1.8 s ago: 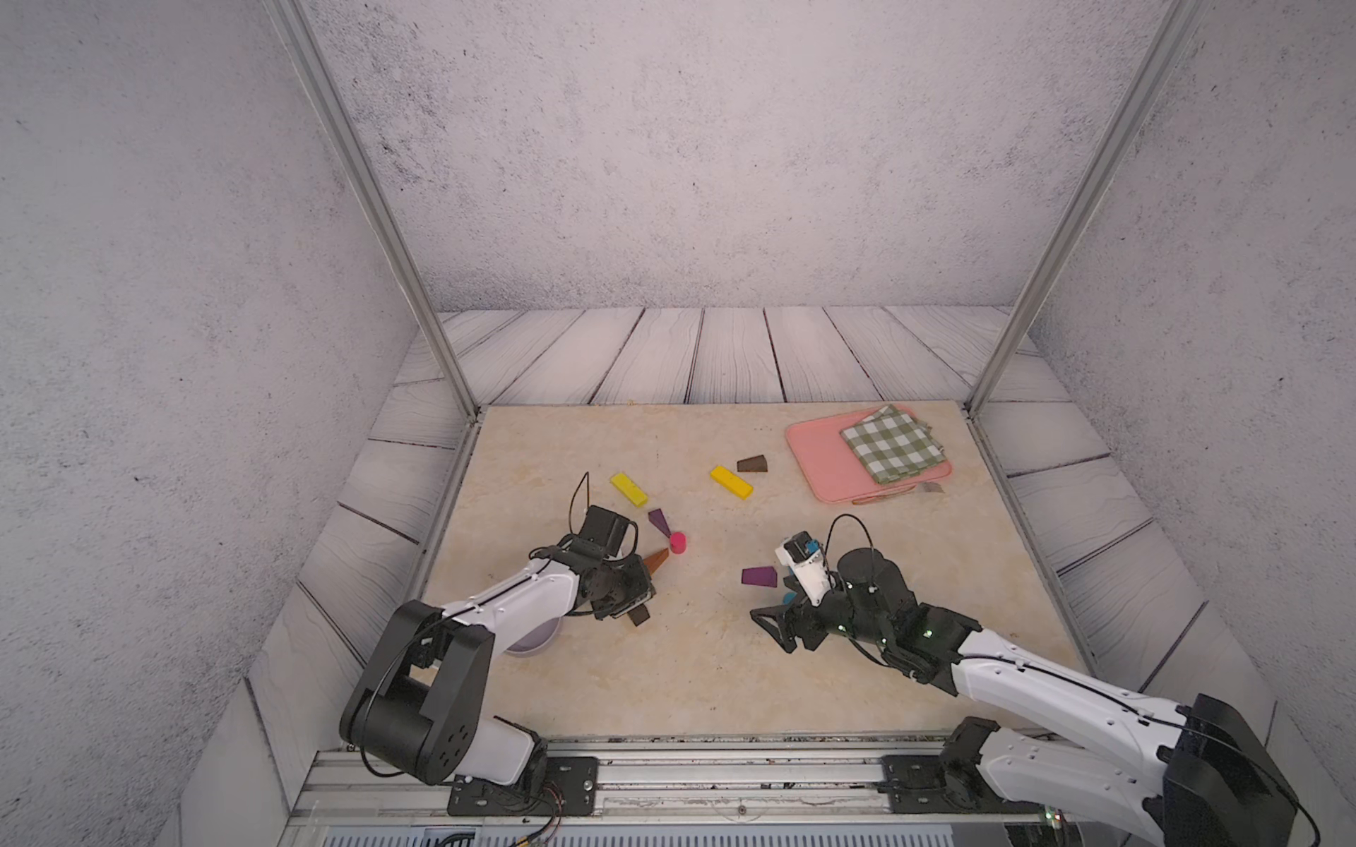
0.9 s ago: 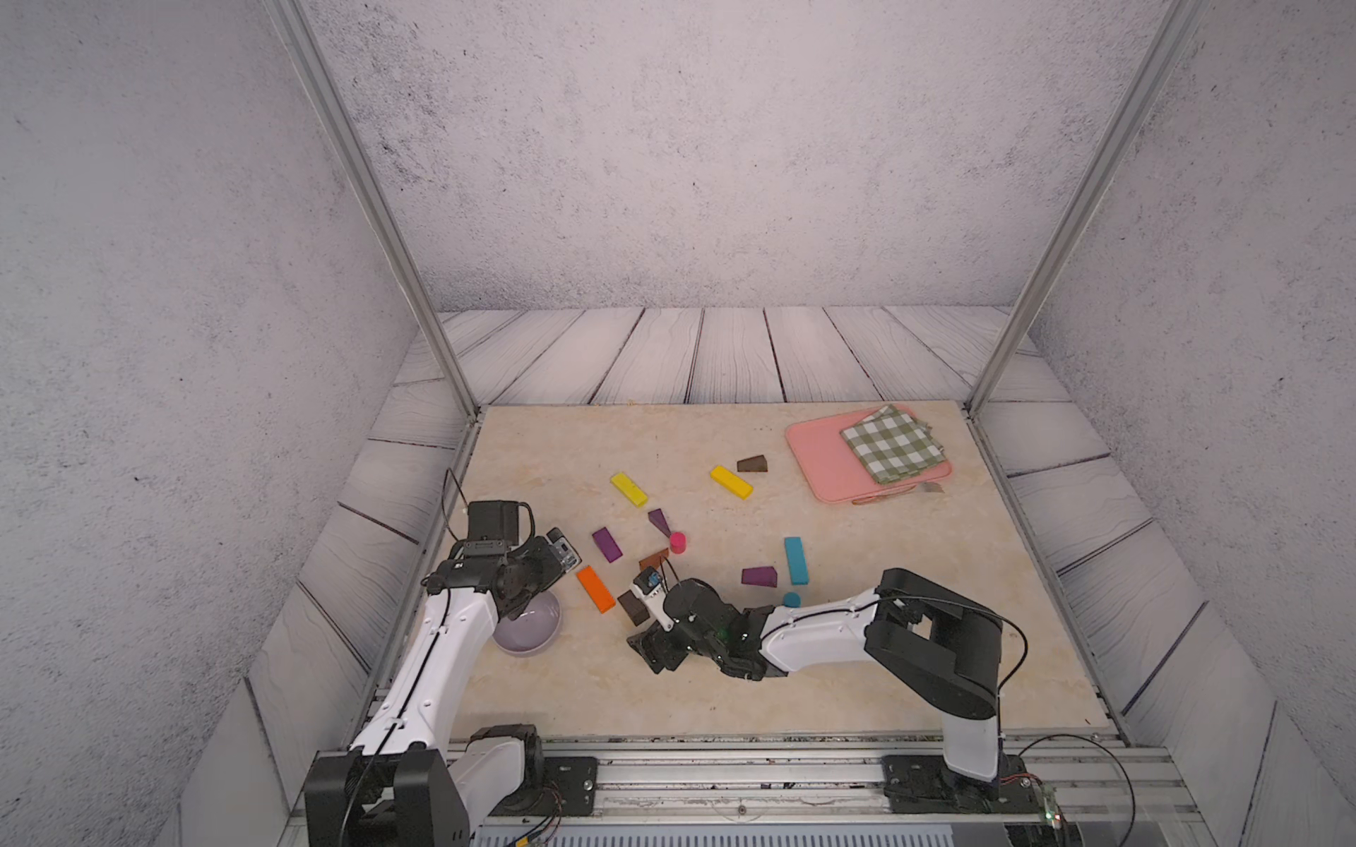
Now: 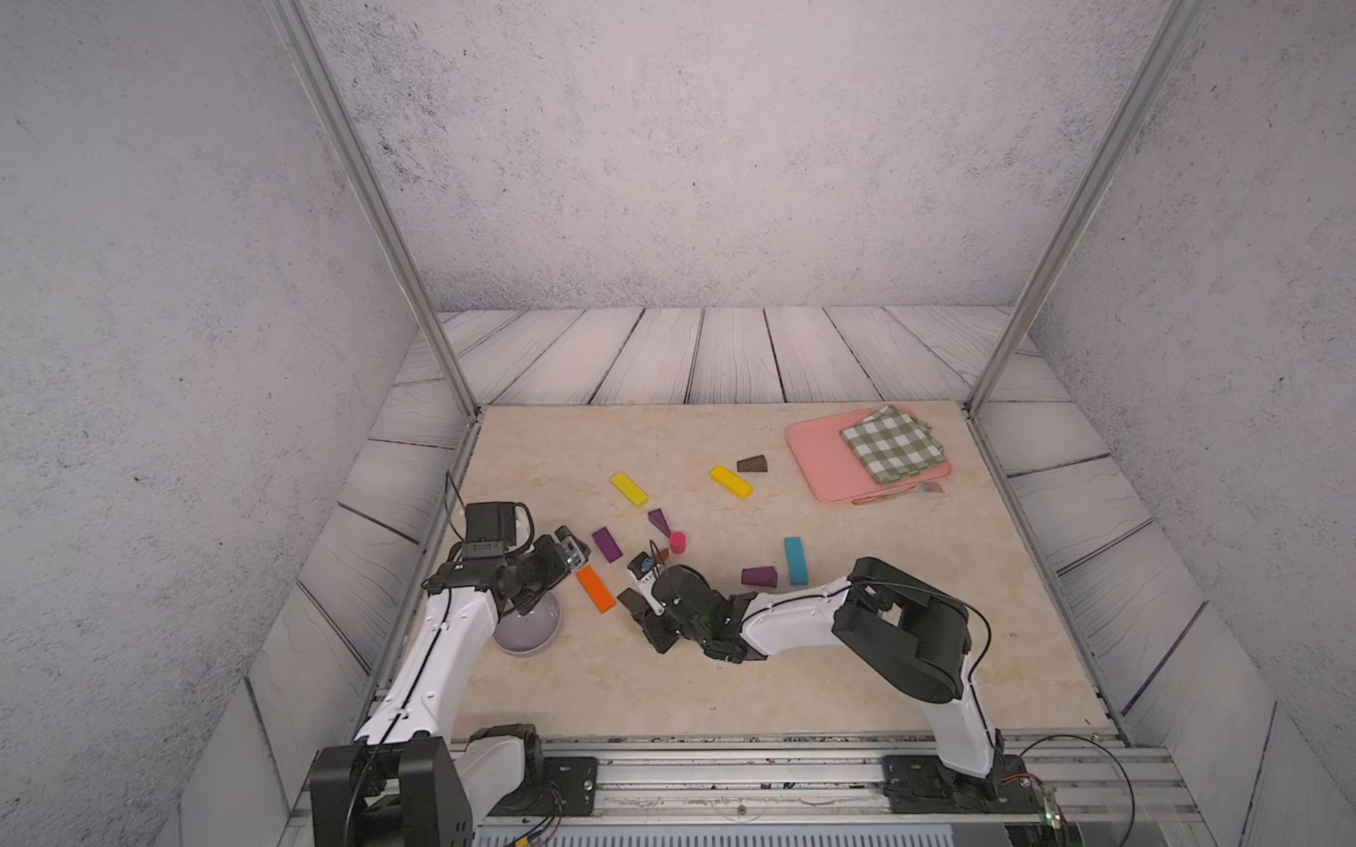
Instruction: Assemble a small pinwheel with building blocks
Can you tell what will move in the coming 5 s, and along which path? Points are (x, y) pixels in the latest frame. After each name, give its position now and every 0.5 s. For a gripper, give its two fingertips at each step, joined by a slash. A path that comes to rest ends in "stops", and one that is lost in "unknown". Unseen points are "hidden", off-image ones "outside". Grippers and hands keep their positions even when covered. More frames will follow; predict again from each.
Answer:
dark brown wedge block: (634, 606) (680, 574) (722, 544) (722, 537) (722, 530) (721, 528) (725, 532) (724, 546) (717, 557) stops
robot's left gripper: (548, 583)/(587, 549) (623, 549)/(661, 530) (685, 535)/(713, 518) (702, 520)/(718, 506) (713, 514)/(718, 510) (716, 520)/(721, 516) (705, 518)/(711, 515) (721, 530)/(726, 528) (708, 549)/(716, 546) (707, 533)/(727, 527) (684, 474)/(738, 459)
robot's right gripper: (635, 615)/(648, 603) (705, 559)/(717, 556) (724, 554)/(736, 553) (723, 532)/(733, 531) (718, 537)/(727, 535) (715, 539)/(735, 534) (761, 553)/(800, 540) (799, 567)/(845, 550) (794, 574)/(839, 555) stops

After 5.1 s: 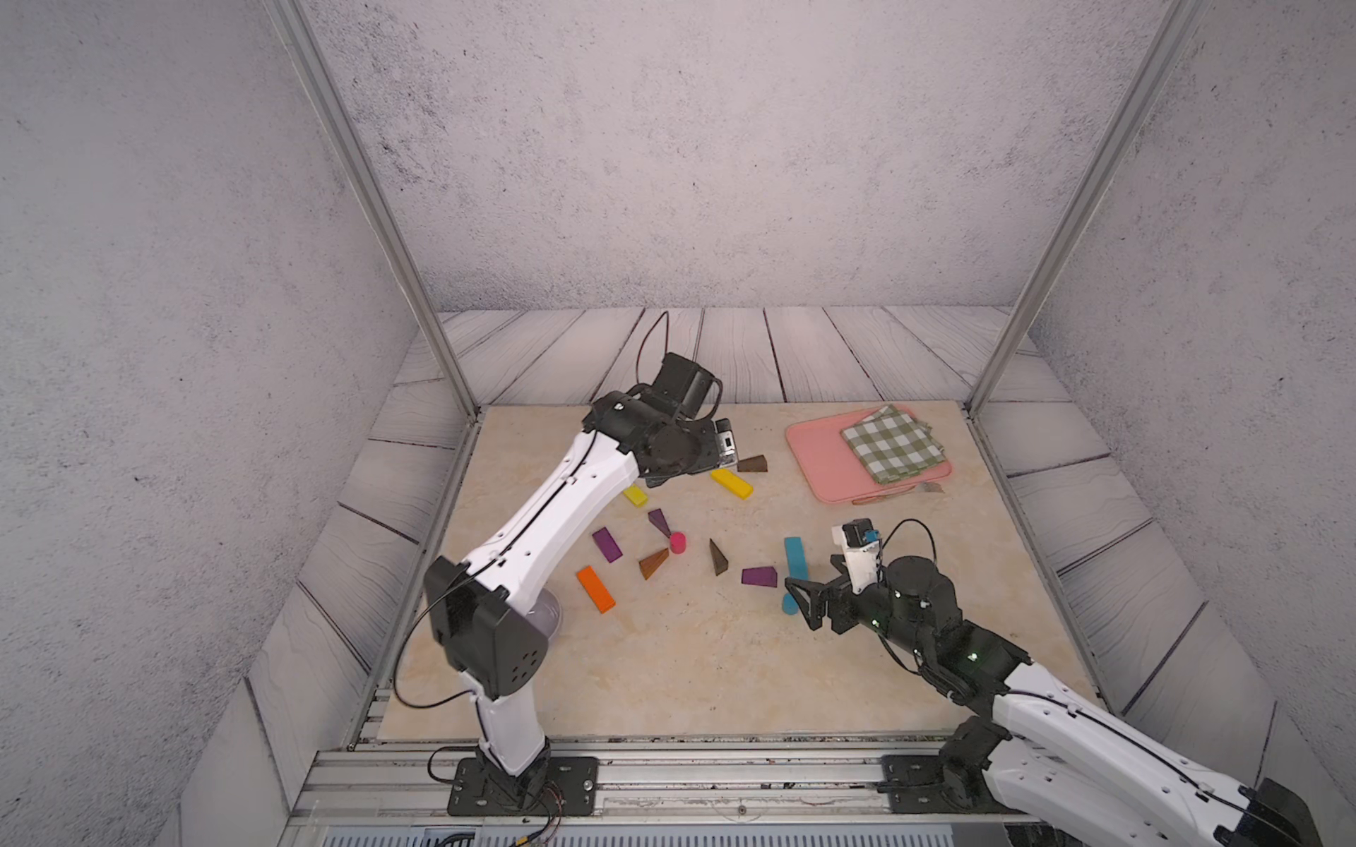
robot's left gripper: (674, 468)/(729, 453) (528, 543)/(582, 517) (500, 556)/(555, 530) stops
robot's right gripper: (787, 582)/(831, 560) (741, 583)/(778, 558) (725, 600)/(760, 574) (717, 596)/(749, 573) (701, 563)/(726, 549) (711, 566)/(723, 558) (723, 562)/(730, 551) (716, 555)/(716, 542) (717, 556)/(716, 542) (714, 555)/(713, 542) (712, 559)/(710, 523)

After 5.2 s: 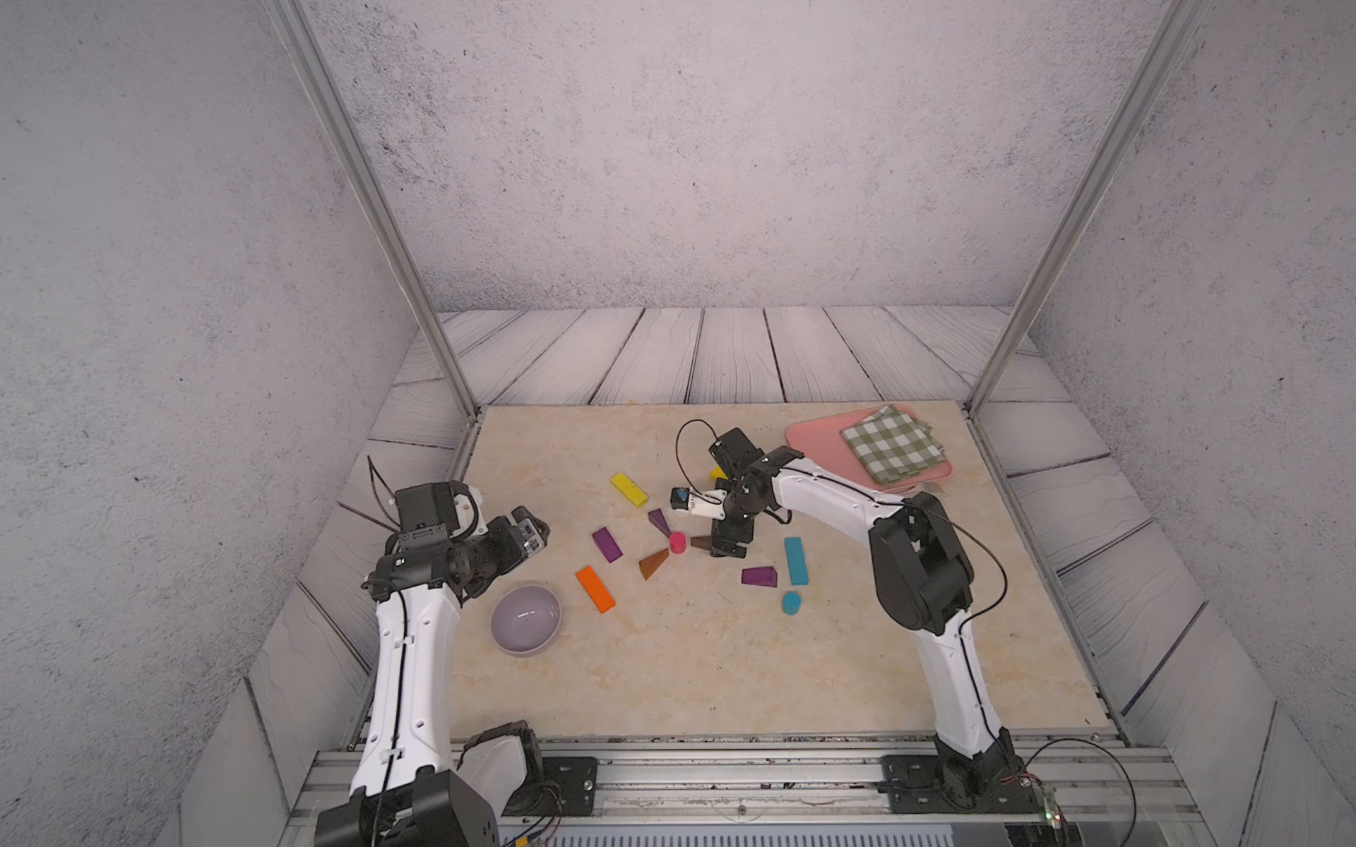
long teal block: (797, 559) (797, 559) (797, 559) (796, 559) (789, 557) (760, 544) (704, 586) (687, 591) stops
robot's right gripper: (712, 553)/(717, 507) (791, 505)/(835, 495) (779, 549)/(812, 546) (781, 555)/(803, 553) (786, 557)/(802, 555) (738, 533)/(756, 530) (679, 584)/(697, 580) (676, 586)/(693, 582) (680, 578)/(697, 575) (675, 578)/(696, 574) (670, 581)/(722, 568)

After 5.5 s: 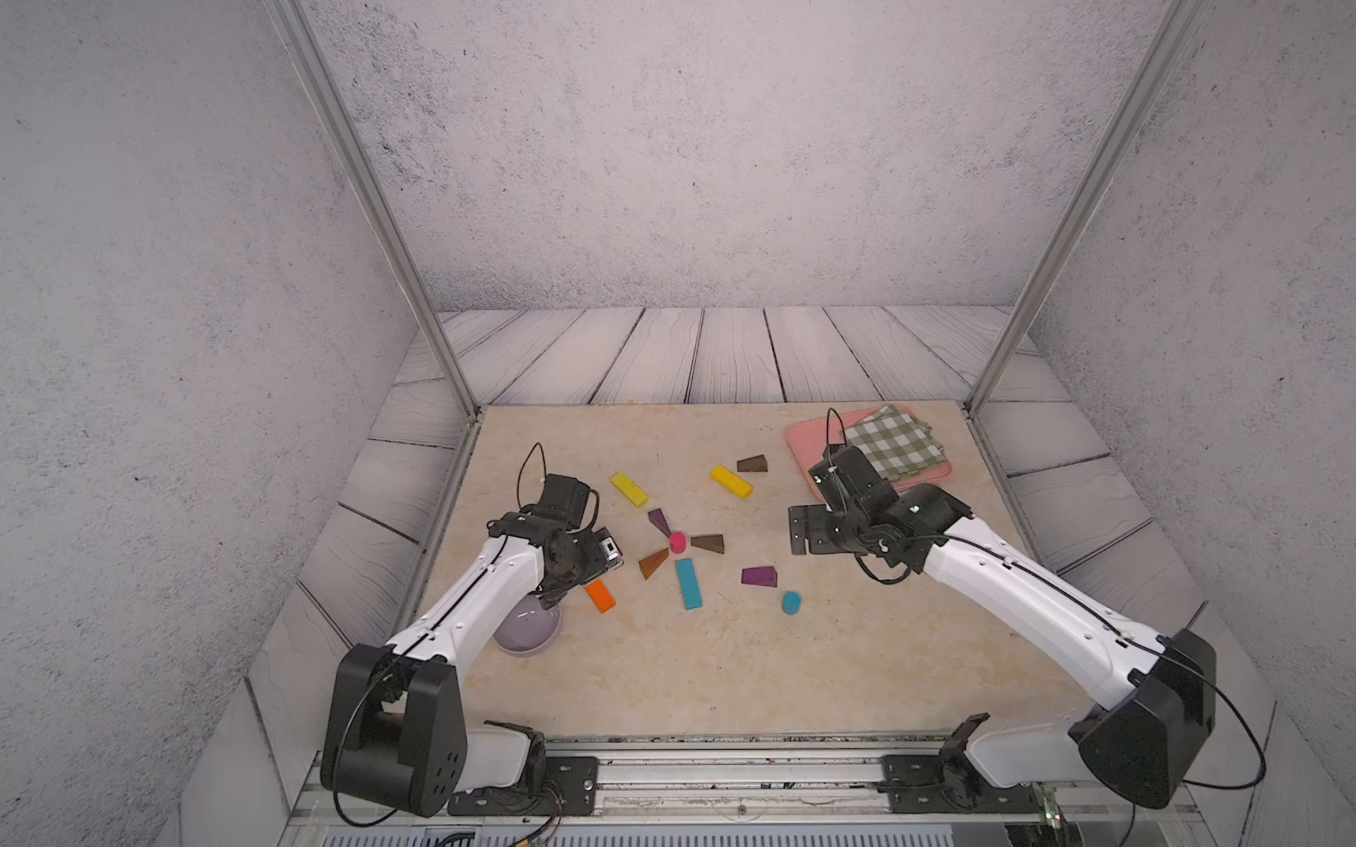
long orange block: (595, 589) (595, 589) (595, 590) (608, 607) (670, 647) (684, 644) (695, 642) stops
robot's left gripper: (565, 591)/(613, 563) (583, 609)/(615, 589) (588, 608)/(608, 595) (602, 613)/(620, 605) (678, 660)/(697, 656) (694, 658)/(712, 654) (688, 653)/(706, 649) (689, 652)/(707, 648) (690, 645)/(709, 642) (690, 646)/(713, 641) (678, 646)/(716, 638)
robot's right gripper: (790, 531)/(850, 527) (809, 547)/(867, 539) (818, 544)/(876, 536) stops

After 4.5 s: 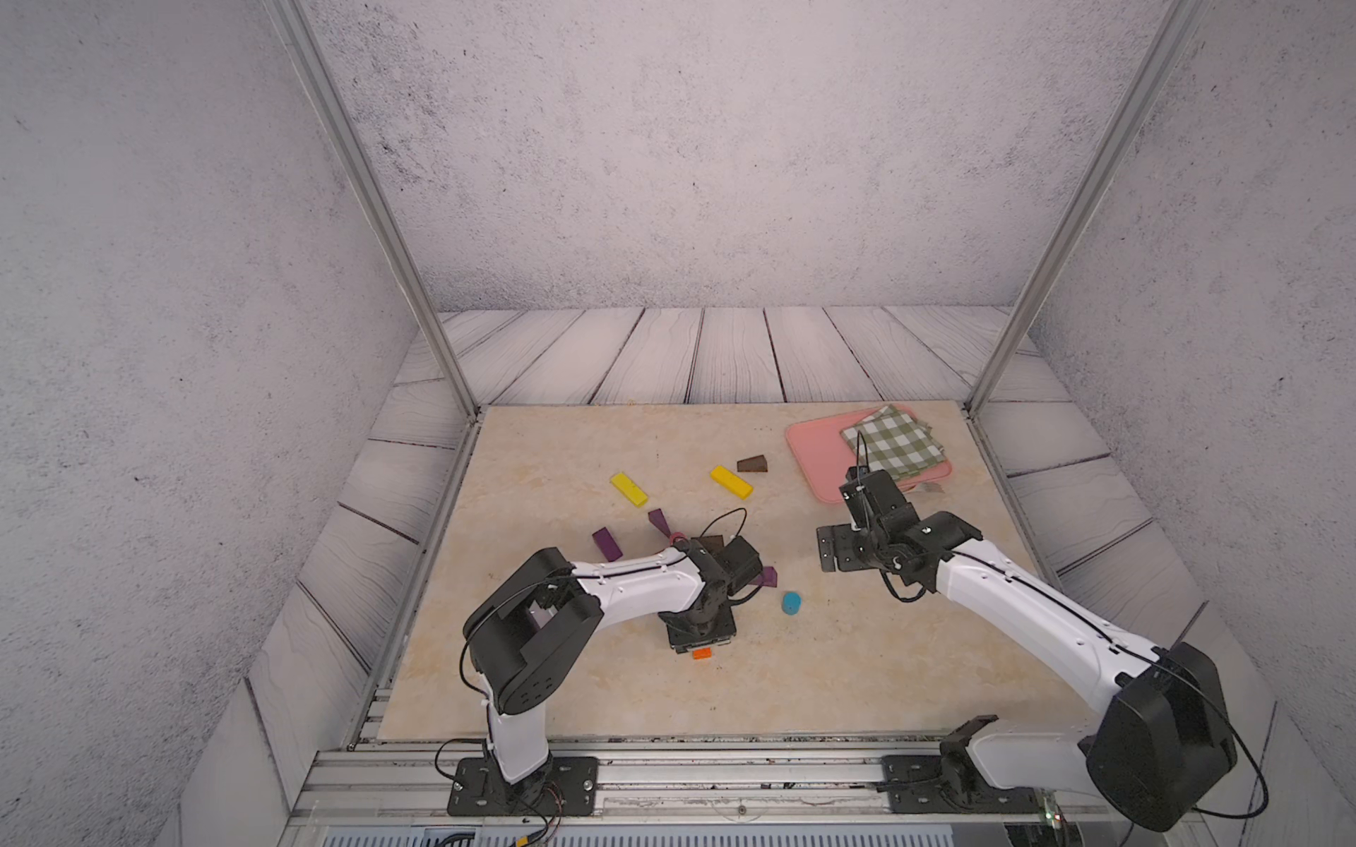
small teal cylinder: (790, 601) (790, 601) (790, 601) hidden hidden hidden hidden (809, 559) stops
robot's left gripper: (690, 646)/(713, 641) (678, 646)/(716, 638) (635, 573)/(691, 552) (560, 552)/(610, 525) (536, 551)/(590, 528) (525, 524)/(583, 510) (503, 538)/(565, 529) stops
robot's right gripper: (825, 545)/(882, 539) (824, 546)/(881, 540) (804, 571)/(852, 564) (775, 600)/(810, 592) (777, 601)/(802, 596) (789, 577)/(806, 573) (789, 529)/(806, 526) (800, 552)/(817, 550) (795, 555)/(824, 553) (810, 506)/(830, 506) (813, 502)/(834, 505)

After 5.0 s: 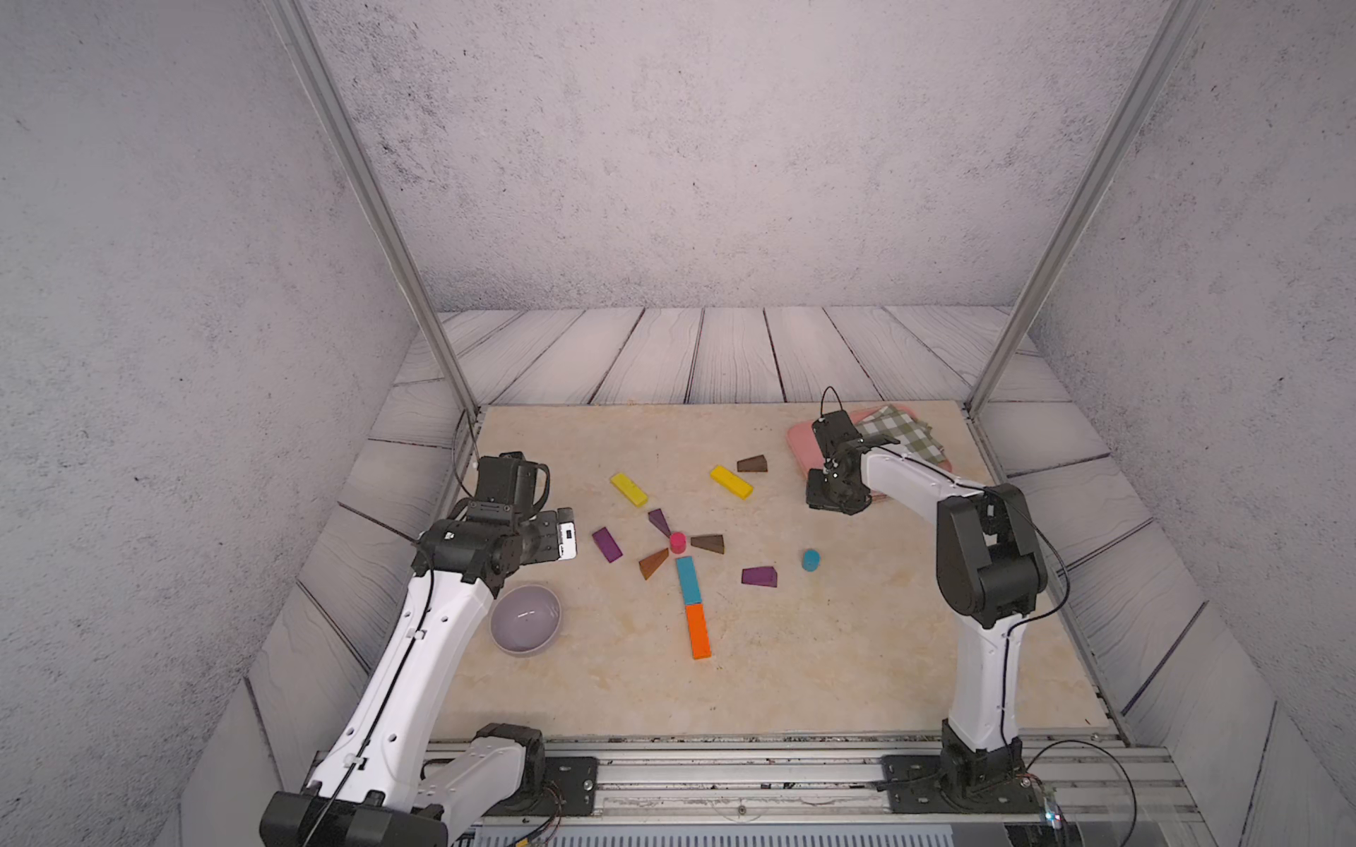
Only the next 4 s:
robot's right gripper: (813, 502)/(834, 505) (807, 503)/(830, 507) (803, 486)/(825, 492) (803, 510)/(834, 513) (750, 571)/(779, 554) (734, 611)/(759, 588) (740, 621)/(767, 594) (740, 602)/(768, 565) (747, 594)/(770, 565)

